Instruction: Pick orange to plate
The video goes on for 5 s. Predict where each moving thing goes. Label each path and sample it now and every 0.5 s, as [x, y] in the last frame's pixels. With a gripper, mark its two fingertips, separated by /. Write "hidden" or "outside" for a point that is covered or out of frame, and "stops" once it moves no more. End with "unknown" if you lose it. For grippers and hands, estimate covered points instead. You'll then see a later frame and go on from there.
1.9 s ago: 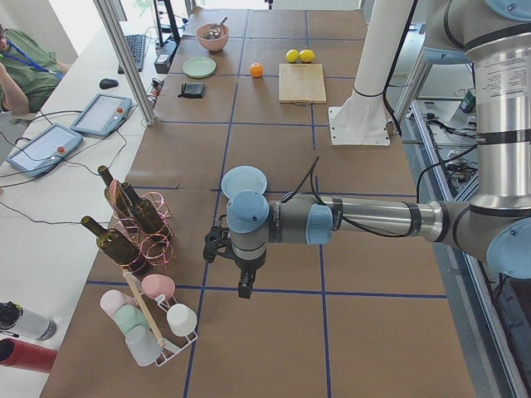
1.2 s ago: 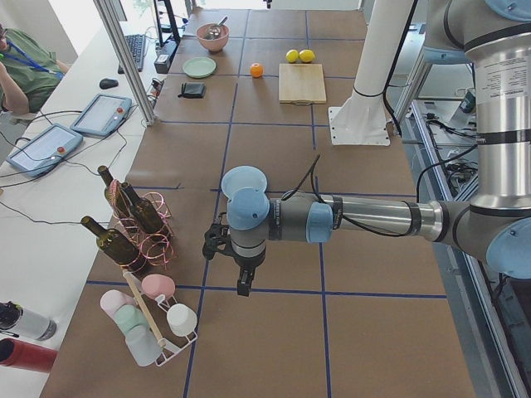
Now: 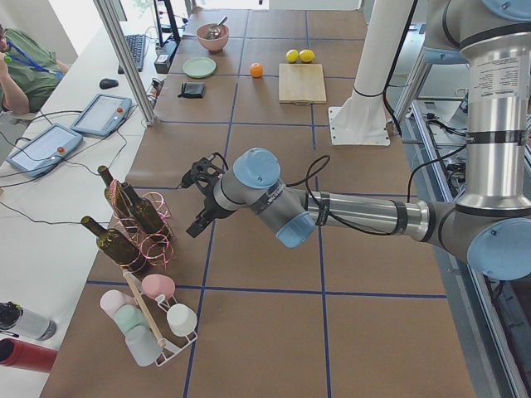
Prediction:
light blue plate: [244, 182] [244, 182] [244, 182] [244, 182] [244, 182] [244, 180] [244, 167] [245, 146] [245, 125] hidden hidden
robot's left gripper: [192, 231]/[212, 209] [216, 220]/[228, 197] [231, 217]/[237, 195] [241, 210]/[243, 191] [241, 207]/[242, 194] [242, 202]/[242, 200] [238, 179]/[238, 178] [235, 141]/[235, 140] [244, 133]/[244, 132] [246, 137]/[245, 133] [241, 143]/[245, 127]

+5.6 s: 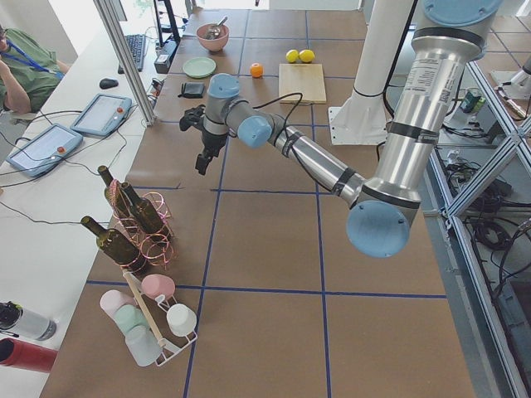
orange: [256, 70] [256, 70] [256, 70] [256, 70] [256, 70] [256, 70] [256, 71] [255, 71] [254, 73] [244, 96] [246, 108]
robot's left gripper: [203, 174]/[216, 158] [202, 241]/[214, 217] [233, 292]/[242, 262] [238, 297]/[246, 266] [237, 295]/[245, 265] stops
robot's right gripper: [258, 10]/[253, 4] [256, 11]/[251, 5] [252, 17]/[247, 11] [248, 43]/[245, 36] [252, 64]/[248, 55] [254, 73]/[251, 64] [257, 76]/[253, 67] [258, 79]/[254, 69] [256, 82]/[253, 74] [244, 104]/[243, 95] [243, 122]/[244, 111]

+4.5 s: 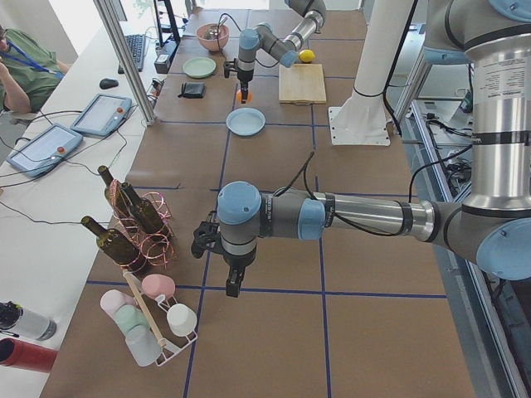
orange: [244, 96] [246, 108] [248, 119] stops
robot's left gripper: [235, 292]/[244, 262] [236, 292]/[244, 262] [236, 292]/[244, 262] [238, 292]/[246, 262] [240, 294]/[248, 264] [244, 296]/[252, 266] [245, 293]/[252, 262] [245, 292]/[252, 261] [246, 293]/[253, 262] [247, 295]/[254, 264] [248, 297]/[255, 266]
robot's right gripper: [244, 104]/[243, 95] [243, 122]/[244, 111] [247, 127]/[247, 116] [245, 125]/[246, 112] [233, 89]/[232, 77] [237, 34]/[231, 25] [250, 8]/outside outside [276, 2]/outside [274, 5]/outside [271, 9]/[267, 2]

